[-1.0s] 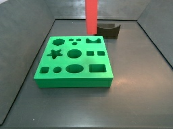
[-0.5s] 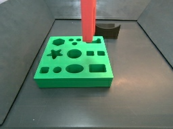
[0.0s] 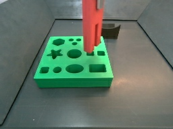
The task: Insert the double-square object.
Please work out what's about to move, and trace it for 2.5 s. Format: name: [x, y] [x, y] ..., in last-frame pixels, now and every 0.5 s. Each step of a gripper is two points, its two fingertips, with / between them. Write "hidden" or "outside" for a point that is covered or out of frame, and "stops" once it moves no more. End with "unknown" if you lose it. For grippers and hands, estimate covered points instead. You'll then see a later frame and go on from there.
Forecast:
red double-square peg: [93, 17] [98, 20] [101, 23] [100, 30] [97, 33] [95, 40]
gripper: [100, 7]/[87, 5] [104, 12]/[94, 9] [106, 17]/[99, 12] [101, 24]/[100, 19] [99, 25]/[98, 20] [95, 34]/[94, 28]

